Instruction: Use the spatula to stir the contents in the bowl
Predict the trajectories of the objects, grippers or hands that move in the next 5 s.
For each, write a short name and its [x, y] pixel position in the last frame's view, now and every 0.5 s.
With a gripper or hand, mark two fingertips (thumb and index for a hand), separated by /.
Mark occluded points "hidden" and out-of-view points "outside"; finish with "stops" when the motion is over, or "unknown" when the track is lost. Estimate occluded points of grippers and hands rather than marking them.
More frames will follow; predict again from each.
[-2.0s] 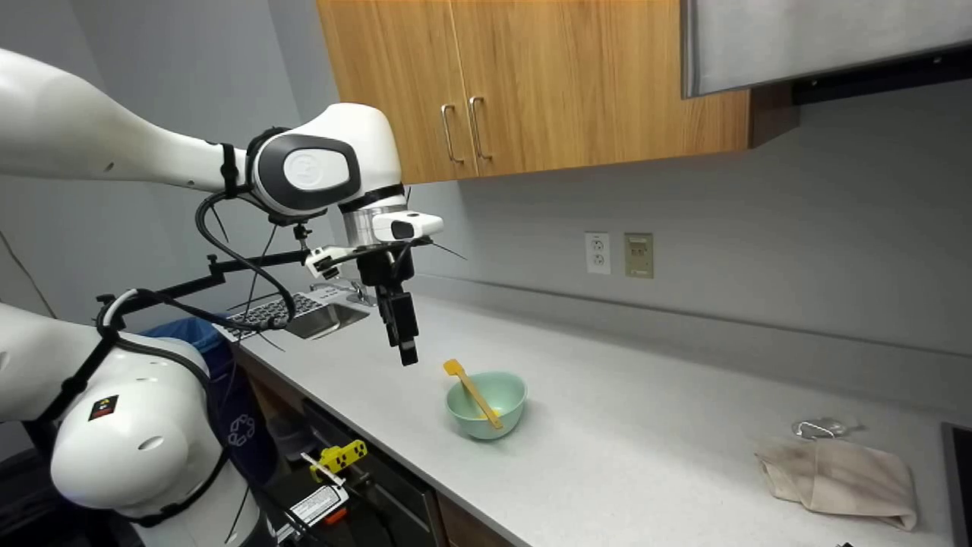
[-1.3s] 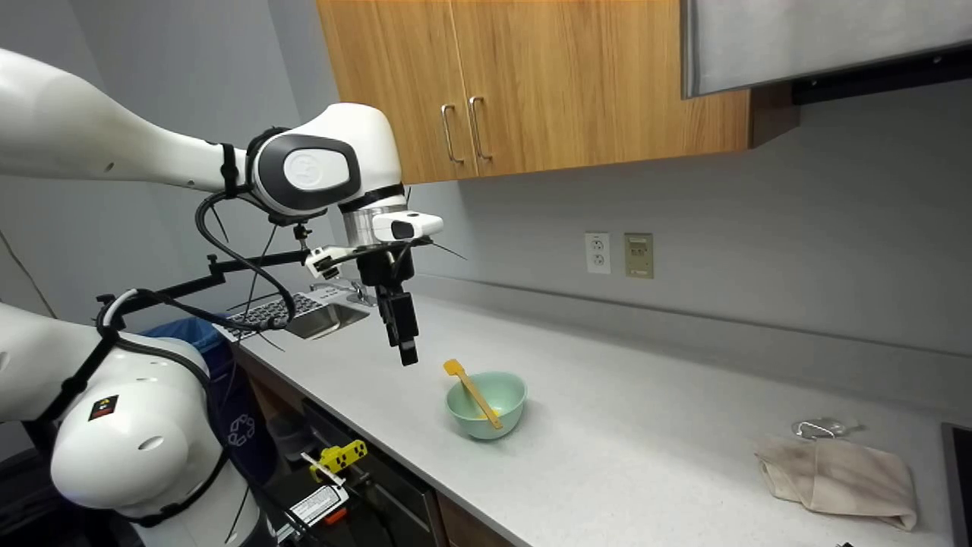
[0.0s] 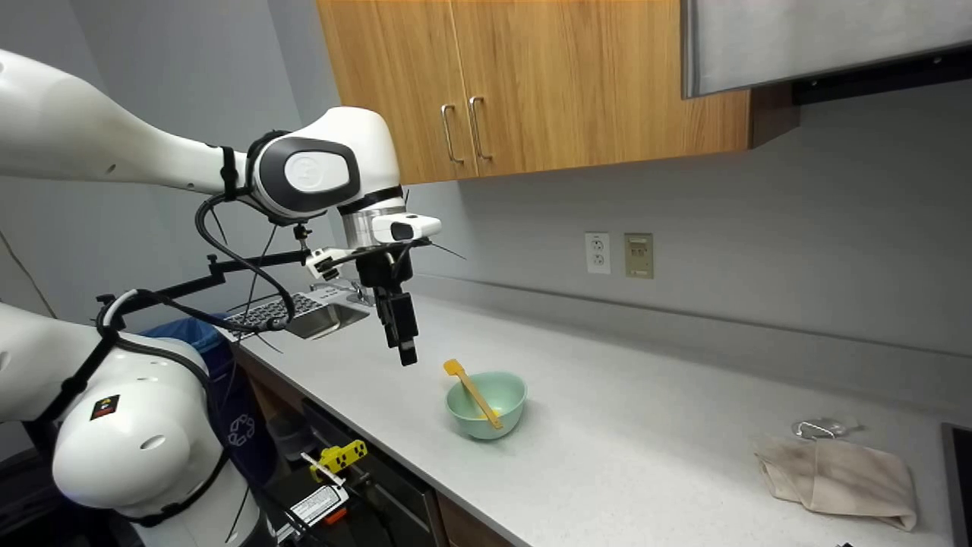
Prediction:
human hand: outside outside outside outside outside [20, 425]/[15, 435] [19, 432]/[20, 442] [16, 444]/[30, 455] [14, 456]/[40, 469] [26, 462]/[50, 481] [33, 468]/[56, 489]
gripper: [410, 362]/[397, 347] [421, 353]/[399, 342] [428, 351]/[403, 342] [449, 365]/[415, 356] [468, 377]/[427, 371] [473, 374]/[431, 371] [482, 372]/[441, 371] [483, 373]/[441, 374] [483, 377]/[439, 380] [487, 385]/[443, 391] [492, 386]/[449, 394]

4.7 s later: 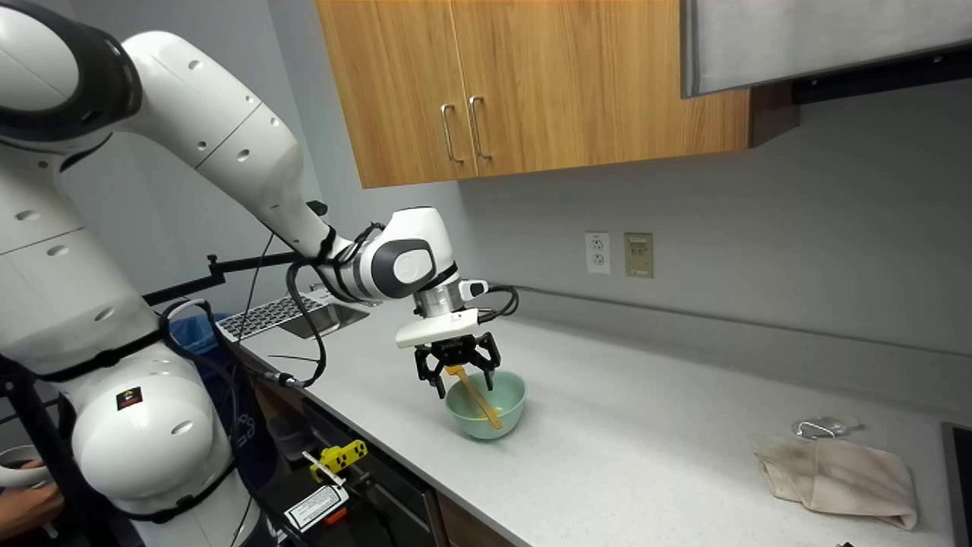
yellow spatula with wooden handle: [471, 392] [471, 392] [471, 392] [471, 392] [471, 393] [474, 396] [477, 400] [476, 385] [469, 374] [461, 364] [470, 374]
human hand: [33, 463]/[55, 486] [31, 468]/[54, 488] [26, 457]/[50, 479] [36, 462]/[54, 485] [34, 468]/[56, 488] [30, 467]/[54, 486] [24, 455]/[47, 477] outside outside [23, 454]/[38, 462] [24, 453]/[41, 466]
gripper: [489, 388]/[445, 396] [494, 385]/[451, 393] [494, 386]/[451, 394] [505, 388]/[462, 397] [506, 394]/[464, 403] [500, 404]/[470, 409] [488, 409]/[480, 411] [486, 397]/[478, 399] [474, 388]/[466, 390] [476, 379]/[466, 383] [492, 384]/[483, 389]

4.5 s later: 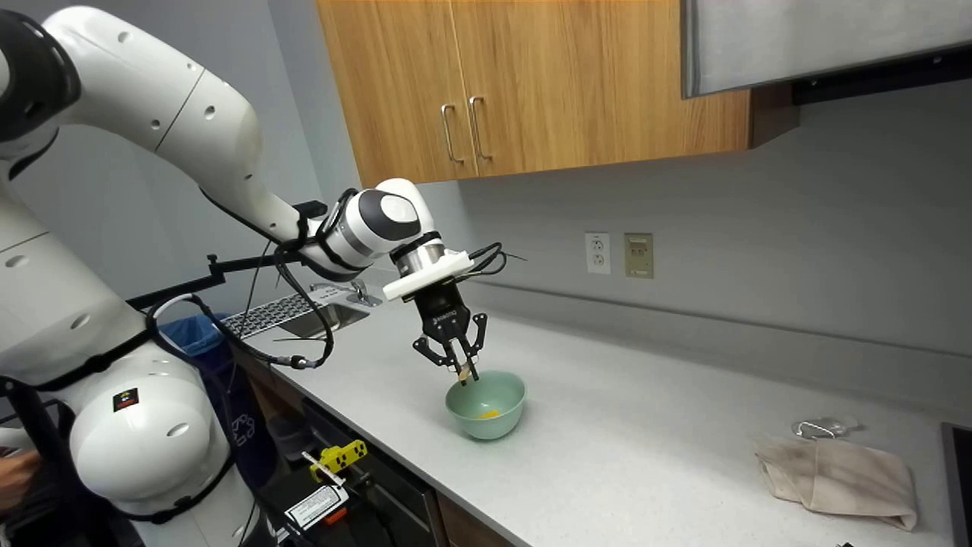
yellow spatula with wooden handle: [460, 363] [470, 375] [481, 386] [489, 395] [484, 391] [485, 387] [487, 388] [487, 392] [486, 394] [489, 390] [495, 386]
gripper: [477, 379]/[468, 383] [493, 386]/[484, 390] [504, 402]/[495, 406] [507, 409]/[498, 413] [498, 399]/[489, 404] [497, 389]/[489, 394] [508, 388]/[500, 393] [507, 399]/[498, 403] [500, 395]/[492, 400] [505, 392]/[497, 396] [509, 391]/[501, 396]

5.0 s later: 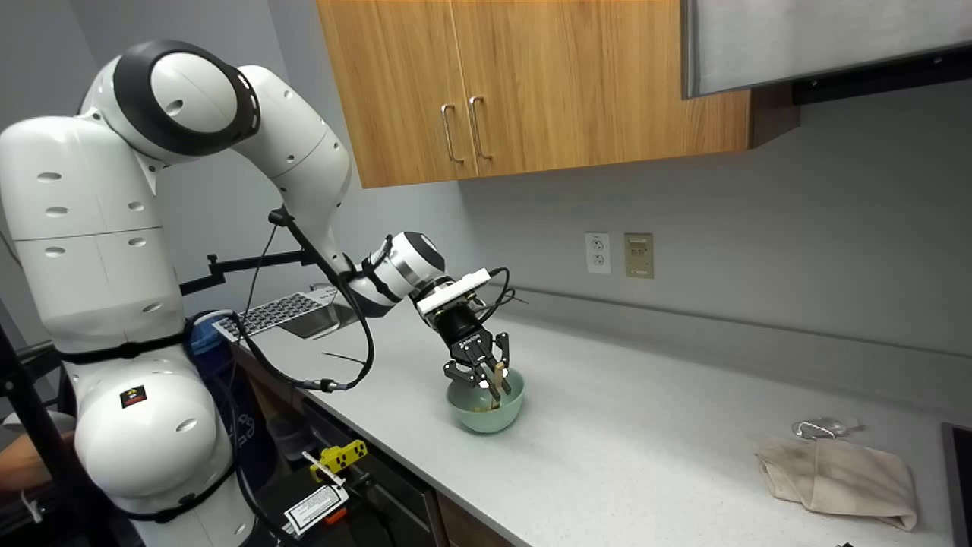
human hand: [29, 436]/[49, 463] [28, 443]/[49, 471] [17, 463]/[39, 476] [27, 438]/[48, 464] [23, 442]/[46, 469] [20, 434]/[43, 462] [17, 426]/[40, 454] [16, 420]/[38, 448] [15, 425]/[35, 448] [21, 431]/[40, 456] [27, 433]/[47, 463]
gripper: [509, 391]/[501, 396] [509, 376]/[501, 381] [502, 400]/[493, 404] [512, 389]/[505, 394] [513, 383]/[506, 389] [505, 384]/[498, 389] [509, 379]/[501, 385] [510, 380]/[502, 385] [505, 384]/[498, 389] [496, 382]/[488, 387] [510, 367]/[502, 373]

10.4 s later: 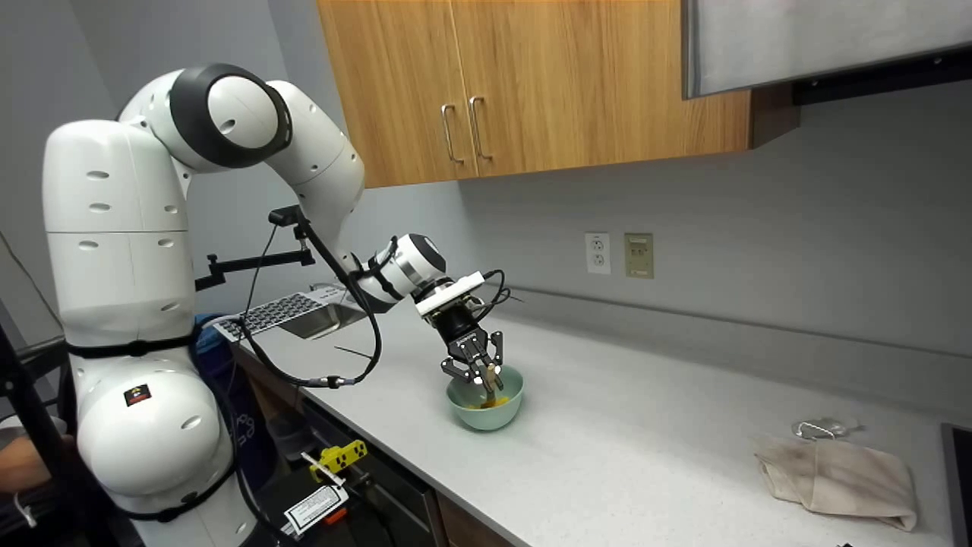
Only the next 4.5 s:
gripper: [502, 387]/[494, 391] [509, 377]/[502, 382] [511, 372]/[503, 377] [510, 371]/[502, 377] [509, 374]/[501, 379] [508, 375]/[500, 380] [506, 387]/[498, 392] [511, 382]/[503, 387] [515, 366]/[507, 372] [514, 365]/[507, 371]

